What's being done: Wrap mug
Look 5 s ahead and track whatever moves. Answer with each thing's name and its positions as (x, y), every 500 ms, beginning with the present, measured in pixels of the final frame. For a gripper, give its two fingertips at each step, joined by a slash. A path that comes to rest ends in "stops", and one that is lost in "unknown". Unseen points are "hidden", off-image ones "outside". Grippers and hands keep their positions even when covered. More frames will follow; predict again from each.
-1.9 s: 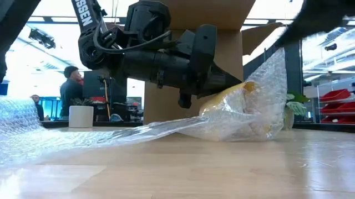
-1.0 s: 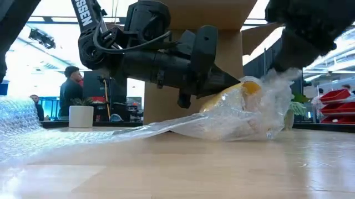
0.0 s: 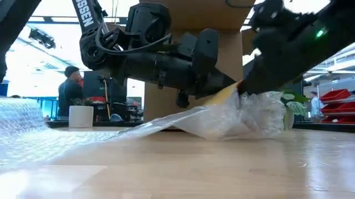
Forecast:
yellow mug: (231, 110) (231, 110) (230, 110) (229, 110) (228, 110) (228, 110) (222, 110) (219, 110) (218, 110) (211, 110) (200, 109)
bubble wrap sheet: (126, 125) (128, 125) (126, 122) (119, 131) (114, 138) (114, 138) (118, 141) (120, 143) (118, 143) (115, 143) (115, 146)
left gripper: (239, 84)/(236, 83) (241, 83)/(239, 82) (239, 85)/(236, 83) (240, 85)/(238, 83) (241, 85)/(238, 84) (240, 85)/(238, 84) (239, 84)/(237, 83) (239, 83)/(237, 82) (239, 65)/(237, 62) (226, 73)/(225, 70) (209, 100)/(207, 98)
right gripper: (237, 90)/(240, 92) (275, 87)/(277, 91) (250, 113)/(252, 116) (255, 116)/(257, 119) (258, 117)/(261, 121) (257, 112)/(260, 115) (250, 116)/(253, 119) (263, 111)/(265, 114) (272, 110)/(275, 113) (250, 117)/(252, 120) (234, 108)/(236, 112)

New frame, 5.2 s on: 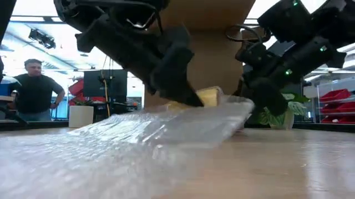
yellow mug: (195, 109) (192, 108) (189, 101) (185, 94) (181, 86) (180, 90) (186, 107) (185, 111) stops
bubble wrap sheet: (116, 147) (105, 137) (106, 135) (111, 134) (116, 133) (121, 134) (122, 144) (114, 144) stops
left gripper: (204, 107)/(201, 105) (180, 119)/(178, 117) (163, 126)/(161, 124) (148, 133)/(145, 131) (133, 139)/(130, 137) (130, 127)/(127, 126) (158, 73)/(156, 70) (189, 28)/(187, 25) (197, 46)/(195, 44) (197, 64)/(195, 62) (195, 80)/(193, 79)
right gripper: (229, 103)/(230, 107) (212, 101)/(214, 105) (205, 88)/(206, 94) (202, 73)/(200, 80) (198, 58)/(195, 67) (200, 55)/(206, 67) (197, 71)/(207, 82) (198, 78)/(209, 91) (211, 76)/(217, 89) (213, 80)/(216, 90) (205, 104)/(207, 109)

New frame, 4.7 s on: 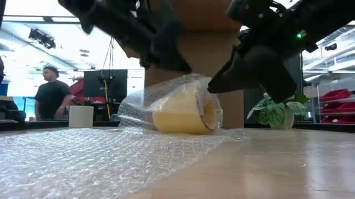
bubble wrap sheet: (114, 144) (114, 144) (114, 144) (114, 141) (115, 143) (116, 145) (118, 136) (116, 109) (133, 127) (169, 152) (167, 151)
left gripper: (191, 72)/(190, 70) (197, 86)/(195, 85) (197, 86)/(195, 85) (197, 85)/(195, 84) (198, 84)/(196, 83) (199, 83)/(197, 81) (200, 78)/(198, 76) (187, 61)/(184, 59) (155, 87)/(152, 85) (119, 137)/(115, 136) (105, 134)/(101, 134)
right gripper: (208, 86)/(209, 91) (204, 117)/(205, 121) (226, 89)/(229, 92) (209, 104)/(211, 107) (225, 99)/(228, 102) (237, 91)/(238, 97) (215, 89)/(214, 104) (207, 94)/(209, 105) (203, 89)/(208, 101) (198, 84)/(205, 97) (194, 82)/(200, 95)

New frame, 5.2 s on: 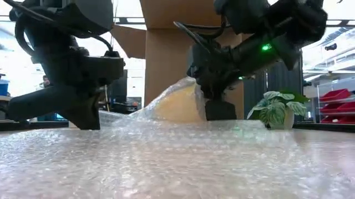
yellow mug: (178, 108) (174, 112) (165, 111) (171, 109) (174, 109) (178, 109) (178, 109) (177, 109) (168, 109) (156, 110) (156, 110)
bubble wrap sheet: (166, 150) (153, 150) (128, 145) (130, 143) (130, 143) (126, 143) (118, 142) (110, 140) (104, 140) (96, 139) (92, 138)
cardboard box: (194, 64) (192, 64) (192, 64) (192, 64) (192, 64) (192, 62) (192, 62) (192, 63) (190, 64) (186, 64) (182, 64)
left gripper: (100, 133)/(95, 133) (92, 135)/(89, 134) (70, 134)/(67, 134) (70, 134)/(67, 134) (71, 134)/(67, 134) (63, 135)/(59, 135) (56, 135)/(51, 135) (49, 135)/(44, 135) (45, 135)/(40, 135) (45, 135)/(40, 135) (49, 134)/(44, 135)
right gripper: (192, 81)/(198, 94) (186, 83)/(193, 97) (169, 78)/(191, 97) (179, 65)/(197, 76) (188, 58)/(202, 67) (208, 82)/(214, 96) (205, 81)/(211, 97) (195, 71)/(203, 89) (175, 78)/(189, 96) (165, 80)/(177, 97) (165, 80)/(172, 93)

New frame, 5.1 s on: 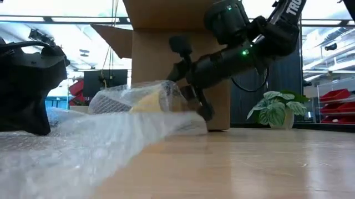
yellow mug: (156, 111) (161, 108) (165, 106) (169, 108) (155, 104) (159, 108) (158, 109) (158, 110) (158, 111) (159, 113) (152, 113)
bubble wrap sheet: (92, 138) (125, 143) (159, 147) (177, 148) (183, 133) (177, 138) (176, 138) (175, 137) (173, 136) (169, 138) (166, 136)
left gripper: (49, 134)/(44, 135) (40, 130)/(35, 130) (31, 126)/(26, 126) (85, 32)/(64, 32) (146, 61)/(144, 60) (164, 80)/(161, 79) (166, 70)/(164, 69) (169, 61)/(166, 60) (180, 46)/(177, 45) (197, 64)/(194, 63) (139, 41)/(136, 40)
right gripper: (166, 81)/(171, 92) (166, 84)/(167, 94) (166, 87)/(163, 96) (179, 101)/(170, 114) (184, 102)/(171, 121) (189, 113)/(178, 132) (199, 111)/(194, 124) (209, 109)/(209, 116) (220, 82)/(222, 86) (207, 59)/(211, 61) (194, 92)/(197, 96)

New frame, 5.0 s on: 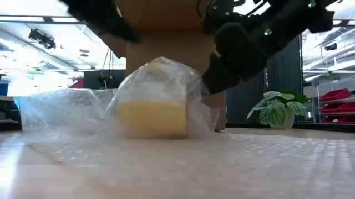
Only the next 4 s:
yellow mug: (152, 113) (141, 113) (138, 112) (130, 112) (131, 113) (137, 114) (138, 112) (135, 110) (132, 108)
bubble wrap sheet: (166, 136) (166, 119) (158, 136) (158, 136) (158, 136) (154, 130) (149, 124) (144, 121) (144, 121)
left gripper: (139, 41)/(136, 40) (140, 64)/(137, 62) (147, 71)/(144, 71) (146, 62)/(143, 62) (163, 65)/(160, 64) (185, 82)/(182, 83) (182, 81)/(179, 84) (143, 65)/(140, 65) (108, 94)/(105, 94)
right gripper: (194, 92)/(197, 96) (171, 98)/(174, 102) (167, 92)/(169, 96) (173, 85)/(176, 90) (243, 80)/(246, 83) (197, 45)/(200, 50) (164, 55)/(167, 59) (148, 70)/(151, 74) (161, 57)/(164, 62)

